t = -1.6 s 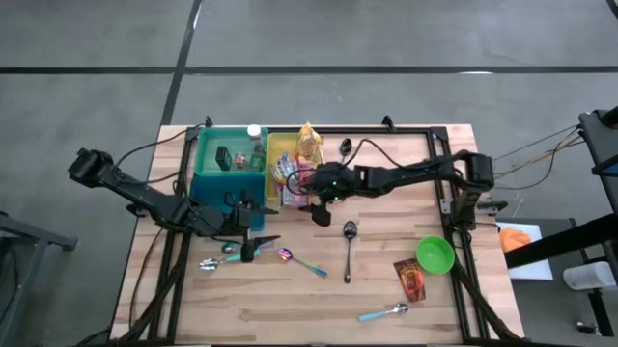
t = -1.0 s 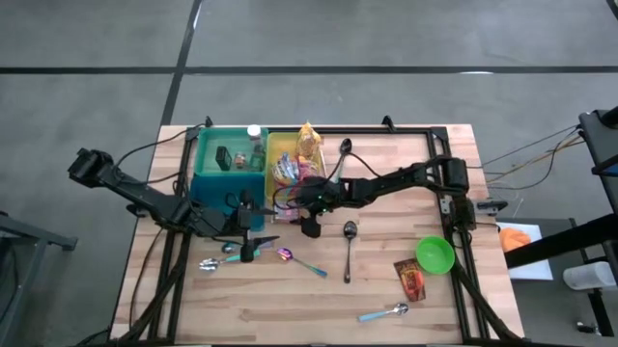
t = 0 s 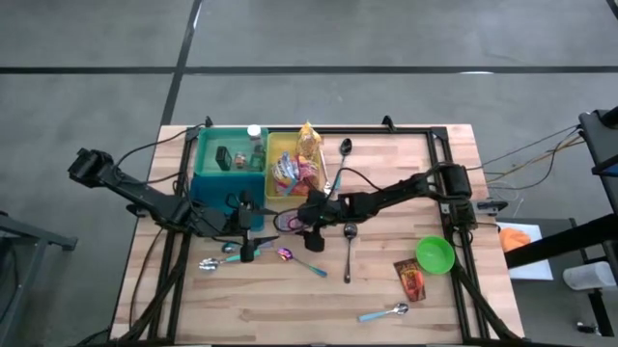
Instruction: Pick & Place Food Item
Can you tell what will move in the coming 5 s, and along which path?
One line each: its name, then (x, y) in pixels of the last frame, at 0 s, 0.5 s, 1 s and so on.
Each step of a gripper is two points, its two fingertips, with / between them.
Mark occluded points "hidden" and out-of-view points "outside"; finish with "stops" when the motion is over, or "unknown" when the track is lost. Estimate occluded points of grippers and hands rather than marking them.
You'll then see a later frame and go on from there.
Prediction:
robot's right gripper: (296, 233)/(298, 216) (295, 233)/(297, 216) (295, 233)/(297, 214) (295, 235)/(297, 214) (296, 230)/(297, 207) (331, 222)/(330, 198) (375, 212)/(374, 186) (386, 212)/(383, 187) stops

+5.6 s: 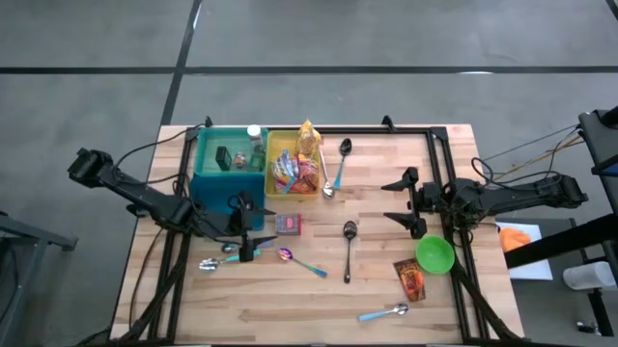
robot's left gripper: (276, 214)/(278, 236) (282, 205)/(286, 228) (295, 200)/(303, 220) (294, 196)/(305, 213) (287, 199)/(303, 216) (295, 207)/(301, 230) (296, 212)/(299, 236) (291, 216)/(293, 239) stops

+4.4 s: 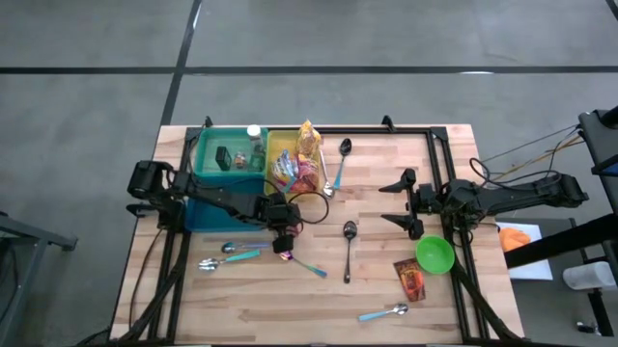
small pink and purple box: (289, 225) (289, 225) (289, 225) (289, 225) hidden hidden hidden hidden hidden (240, 158) (240, 160)
robot's left gripper: (290, 215)/(293, 236) (290, 217)/(293, 234) (290, 217)/(293, 234) (290, 217)/(293, 234) (292, 217)/(295, 233) (293, 205)/(300, 221) (256, 174)/(274, 181) (235, 152)/(254, 153) (233, 146)/(250, 146) (230, 148)/(246, 148) (232, 154)/(248, 154)

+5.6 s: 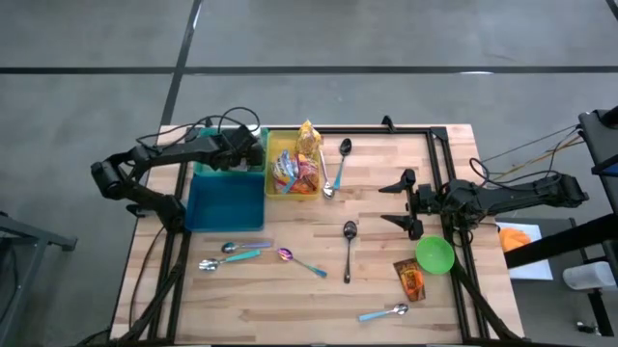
robot's left gripper: (231, 156)/(249, 156) (230, 155)/(252, 155) (234, 151)/(256, 151) (241, 152)/(263, 154) (265, 159)/(284, 171) (286, 191)/(297, 216) (301, 218)/(305, 246) (301, 229)/(303, 257) stops

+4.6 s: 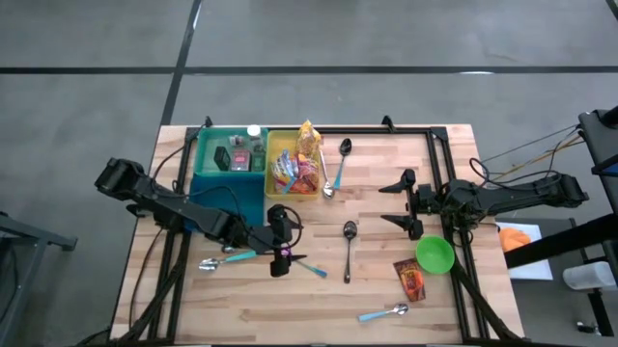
robot's right gripper: (381, 216)/(379, 192) (381, 216)/(379, 192) (382, 214)/(378, 193) (377, 212)/(376, 192) (378, 232)/(387, 216) (392, 267)/(410, 254) (405, 293)/(427, 286) (407, 295)/(429, 288) (407, 291)/(428, 284) (407, 285)/(424, 280) (413, 282)/(421, 279)

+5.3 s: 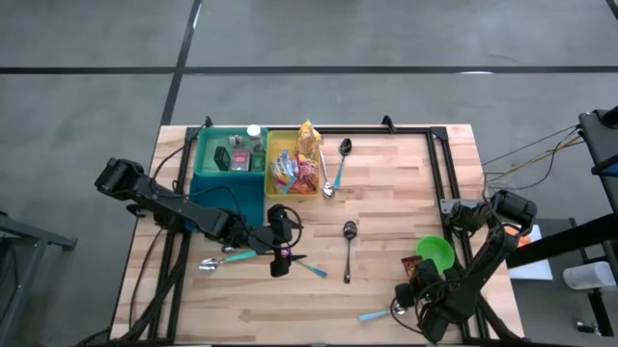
brown and orange snack packet: (414, 276) (408, 275) (395, 256) (384, 230) (358, 225) (331, 219) (307, 220) (291, 224) (288, 230) stops
robot's right gripper: (415, 281)/(418, 280) (409, 280)/(411, 279) (392, 258)/(394, 256) (380, 232)/(382, 230) (355, 230)/(357, 228) (330, 224)/(331, 221) (305, 227)/(306, 225) (289, 231)/(290, 229) (288, 234)/(291, 227) (289, 234)/(293, 224) (301, 229)/(305, 218)

